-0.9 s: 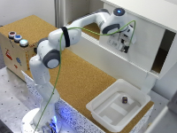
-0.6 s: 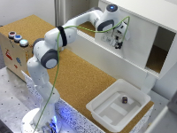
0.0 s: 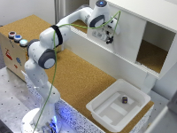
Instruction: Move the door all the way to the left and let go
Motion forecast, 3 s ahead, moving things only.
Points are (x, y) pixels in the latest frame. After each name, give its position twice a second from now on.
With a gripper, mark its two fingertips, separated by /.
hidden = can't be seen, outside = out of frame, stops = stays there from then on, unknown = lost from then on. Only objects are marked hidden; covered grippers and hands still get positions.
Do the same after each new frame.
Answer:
white sliding cabinet door: (115, 29) (108, 26) (103, 23) (96, 20) (92, 18) (90, 17) (88, 16)
gripper: (110, 33)/(107, 32) (105, 30)/(102, 29) (100, 28)/(97, 27) (92, 23)/(89, 22) (88, 19)/(82, 18) (88, 18)/(78, 17) (86, 19)/(77, 18)

